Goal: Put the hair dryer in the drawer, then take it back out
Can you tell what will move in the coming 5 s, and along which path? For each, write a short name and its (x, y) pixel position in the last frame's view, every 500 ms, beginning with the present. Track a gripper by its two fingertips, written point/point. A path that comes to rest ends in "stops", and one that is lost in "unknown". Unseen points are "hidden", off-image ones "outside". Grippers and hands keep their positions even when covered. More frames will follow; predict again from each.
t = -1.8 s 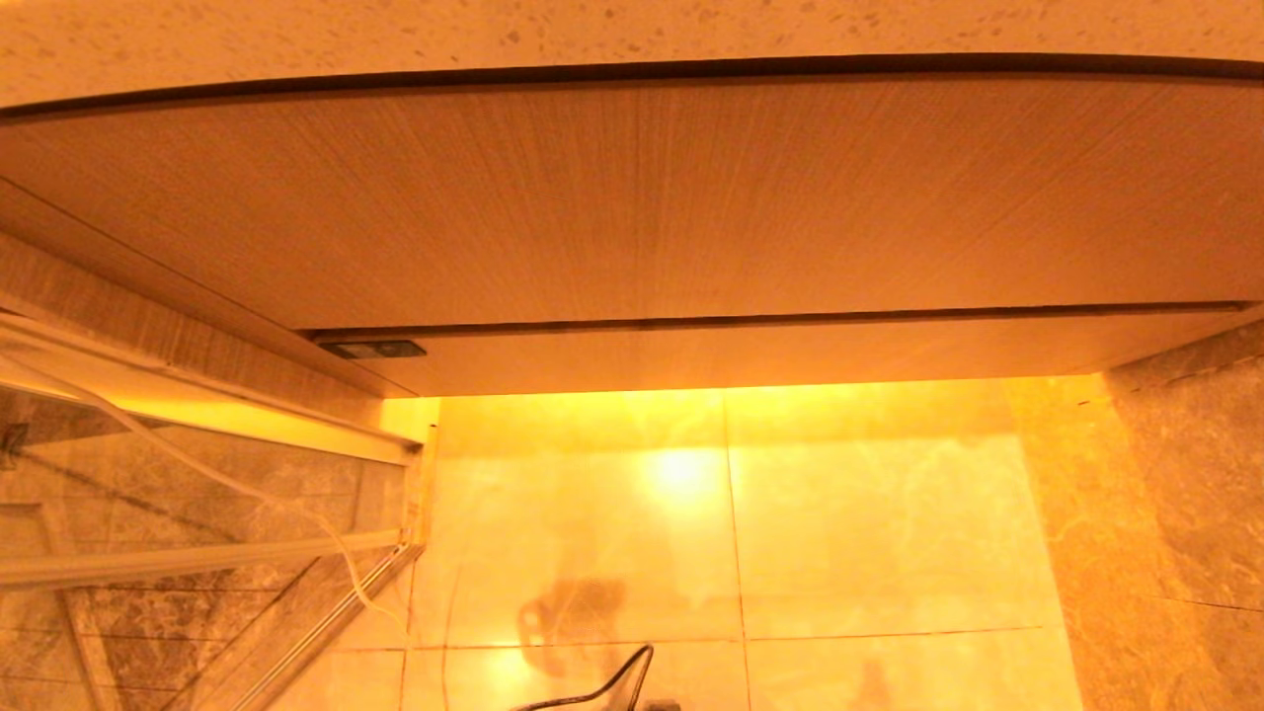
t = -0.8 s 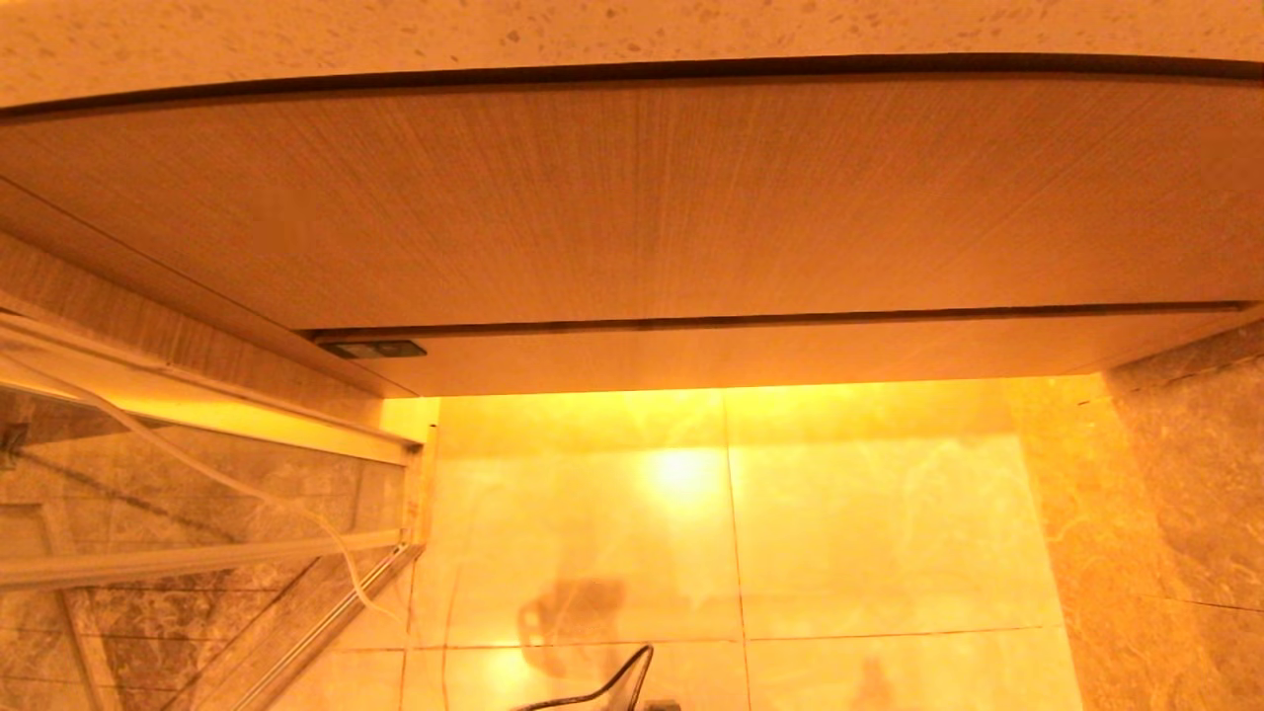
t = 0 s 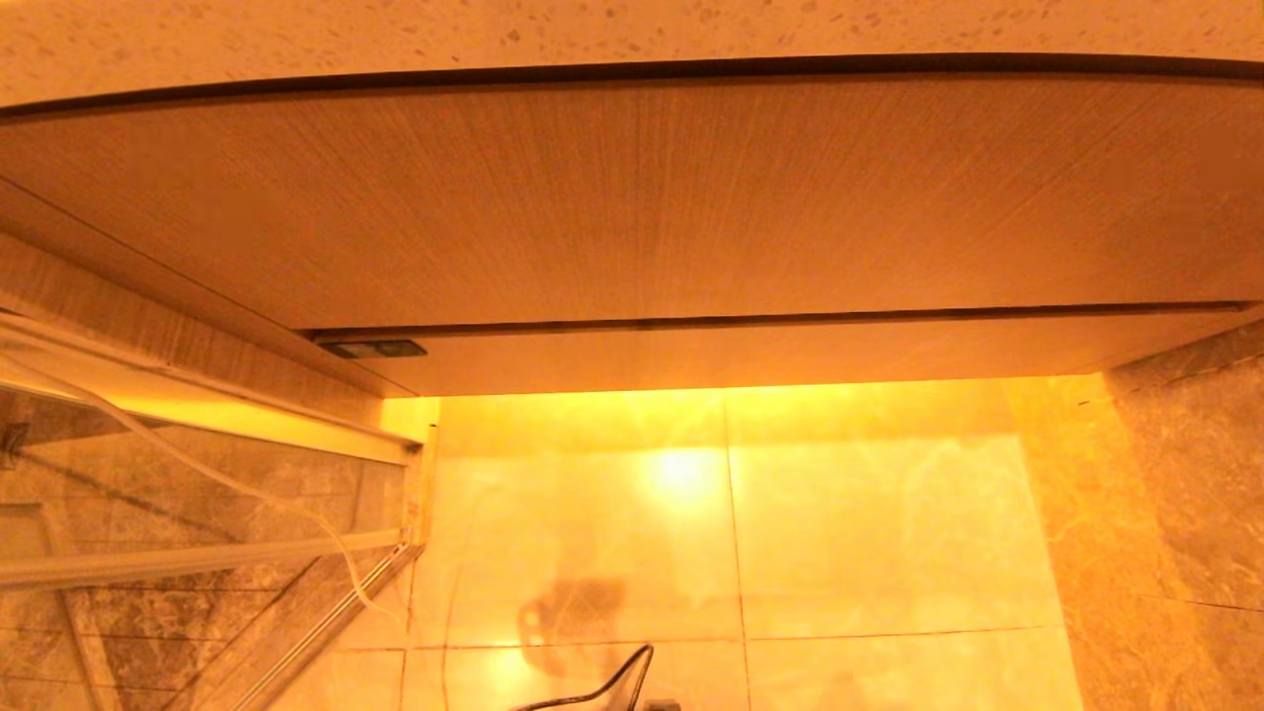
robot's right gripper: outside outside (1203, 687)/(1201, 682) (1155, 705)/(1154, 700) (1142, 648)/(1141, 643) (1010, 527)/(1010, 523) (959, 497)/(959, 494) (916, 498)/(926, 437) (871, 473)/(891, 387) (867, 461)/(889, 361) (865, 433)/(892, 331)

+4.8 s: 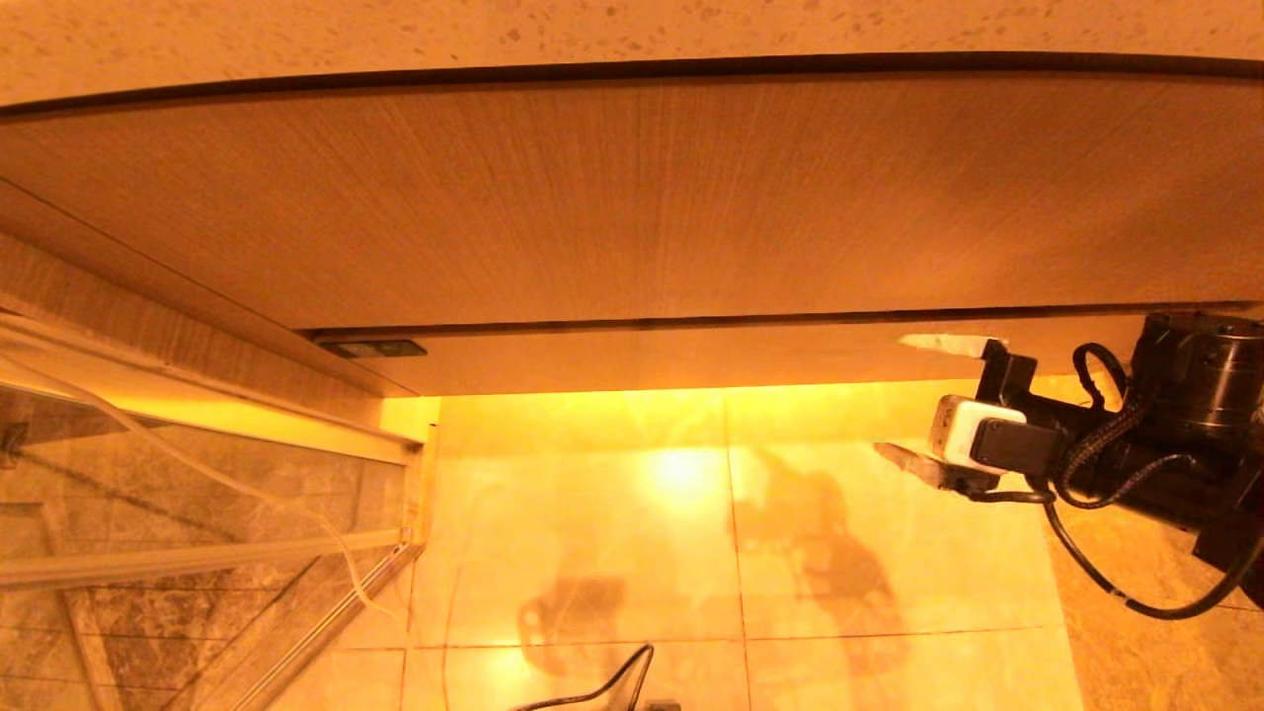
robot's right gripper: (869, 442)/(894, 340) (857, 436)/(881, 336) (841, 416)/(865, 321) (836, 405)/(859, 313) (837, 391)/(863, 303) (842, 404)/(863, 318) (845, 408)/(864, 322) (854, 439)/(866, 348) (867, 483)/(869, 387) (873, 455)/(880, 357) (877, 430)/(892, 328)

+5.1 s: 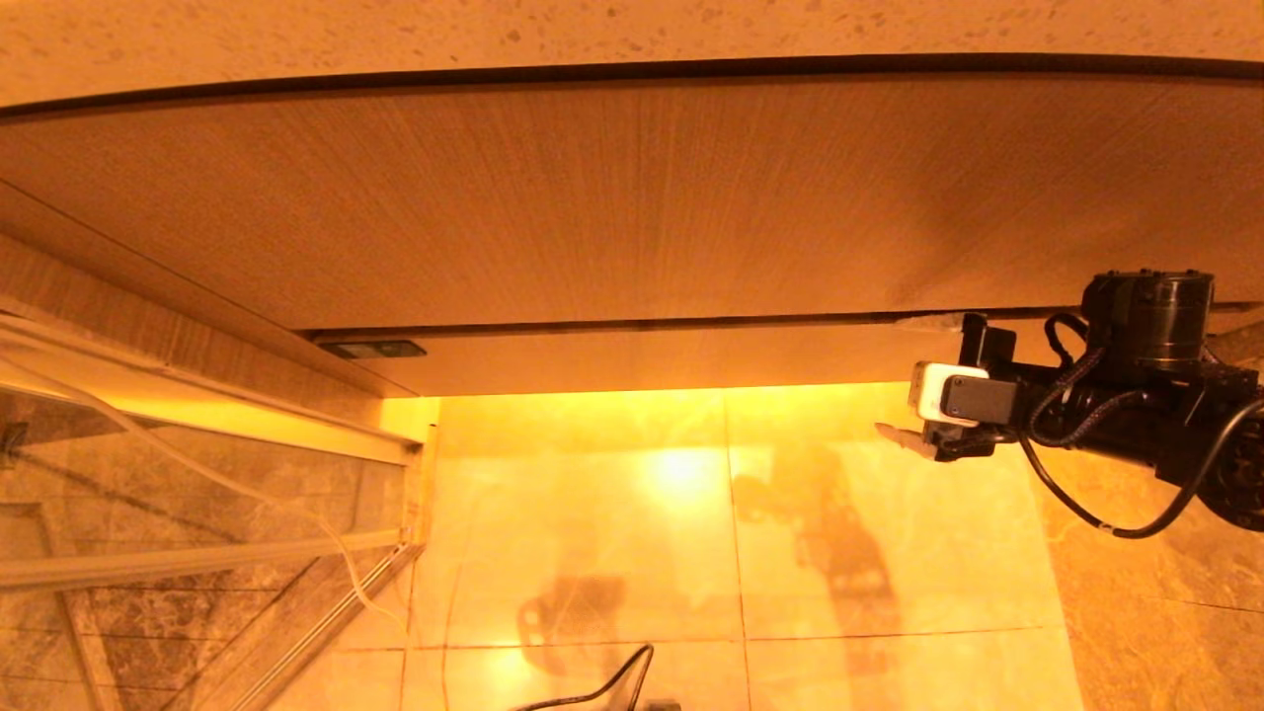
wooden drawer: (778, 350) (778, 350) (778, 350) (778, 350) (778, 350) (778, 353) (777, 369) (774, 394) (774, 429) (774, 401) (774, 402)
robot's right gripper: (875, 424)/(891, 322) (859, 405)/(880, 307) (848, 395)/(871, 301) (839, 396)/(862, 305) (830, 403)/(850, 314) (825, 422)/(839, 333) (831, 461)/(836, 370) (851, 498)/(846, 402) (911, 526)/(893, 421) (934, 524)/(914, 416) (958, 549)/(931, 438)

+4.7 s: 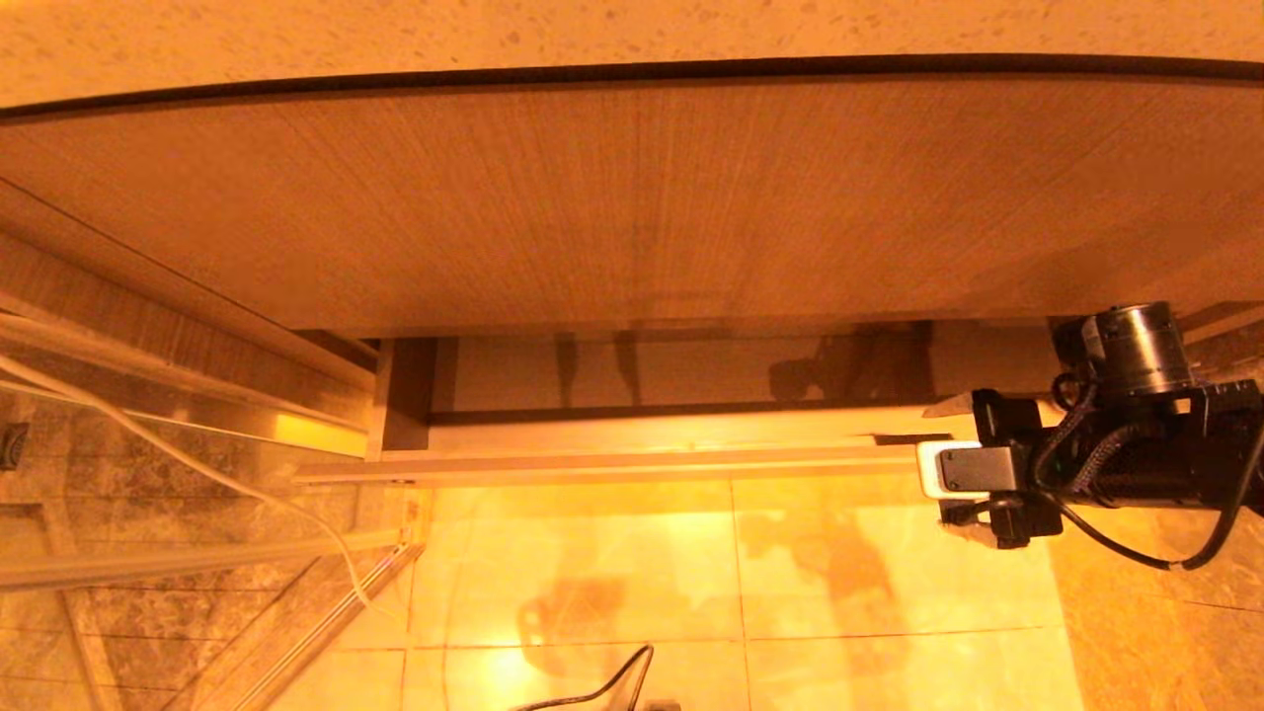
wooden drawer: (774, 399) (774, 406) (774, 422) (776, 447) (778, 479) (781, 503) (784, 516) stops
robot's right gripper: (939, 520)/(919, 412) (959, 554)/(932, 443) (968, 555)/(939, 443) (1055, 591)/(1015, 454) (1143, 585)/(1125, 500) (1240, 594)/(1240, 589) outside outside stops

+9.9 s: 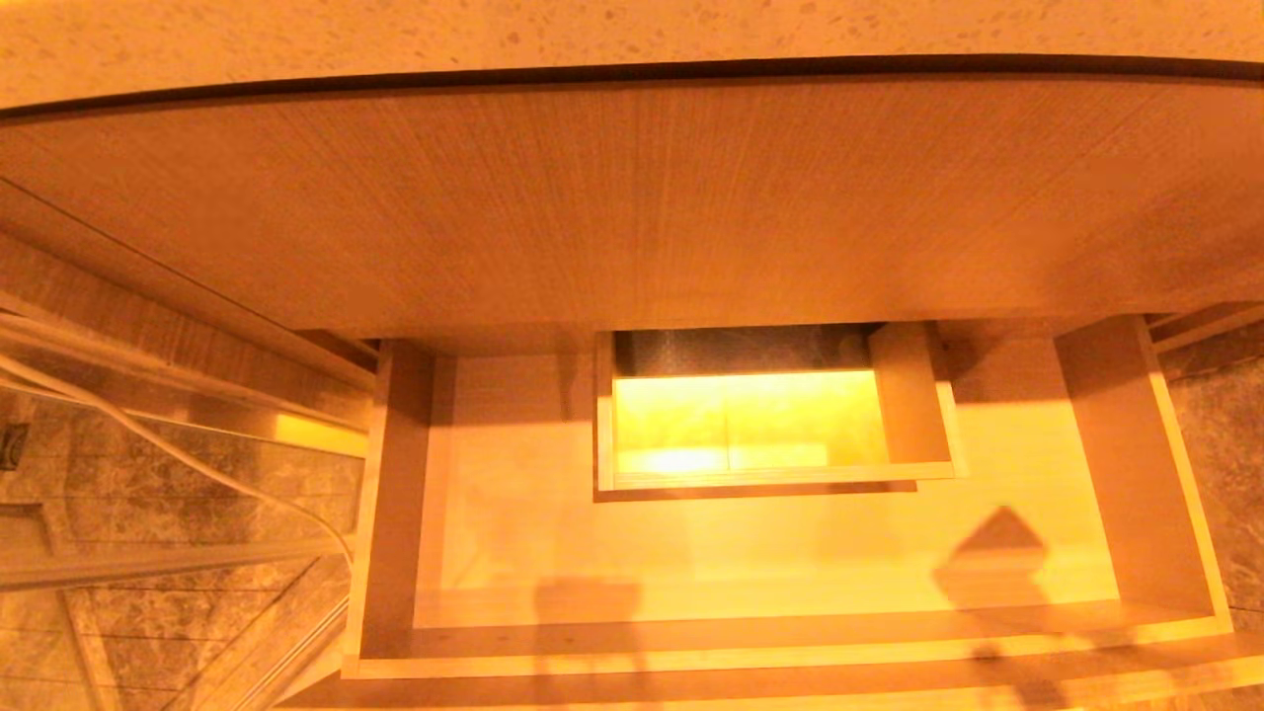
white hair dryer: hidden hidden (1252, 596) (1204, 553) (1166, 503) (1105, 500) (1063, 502) (1035, 509) (1013, 492) (1003, 500) (1012, 533)
robot's right gripper: outside outside outside outside outside outside outside (1262, 431)/outside (1221, 435)/(1223, 425) (1179, 451)/(1198, 381) (1174, 460)/(1205, 357)

